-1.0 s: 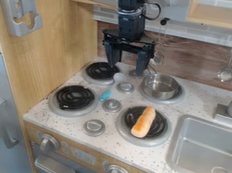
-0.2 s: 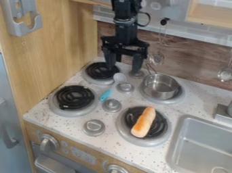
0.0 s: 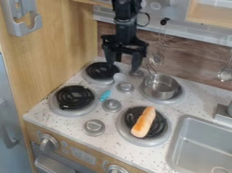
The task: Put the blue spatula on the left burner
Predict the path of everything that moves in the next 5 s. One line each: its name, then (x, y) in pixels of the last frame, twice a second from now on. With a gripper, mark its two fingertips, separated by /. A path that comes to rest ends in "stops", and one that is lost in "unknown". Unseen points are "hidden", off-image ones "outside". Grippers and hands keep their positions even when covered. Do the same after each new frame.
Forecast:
spatula with blue handle: (113, 87) (113, 87) (113, 87) (113, 87) (112, 87) (111, 86) (107, 80) (100, 74) (80, 79) (76, 80) (74, 88)
black robot gripper: (110, 68)/(134, 72) (97, 69)/(118, 73) (93, 76)/(113, 80) (95, 85)/(114, 89) (98, 90)/(113, 94) (103, 92)/(110, 94) (101, 85)/(107, 86) (95, 78)/(101, 80) (74, 84)/(80, 85) (69, 84)/(77, 85) (64, 85)/(81, 86)

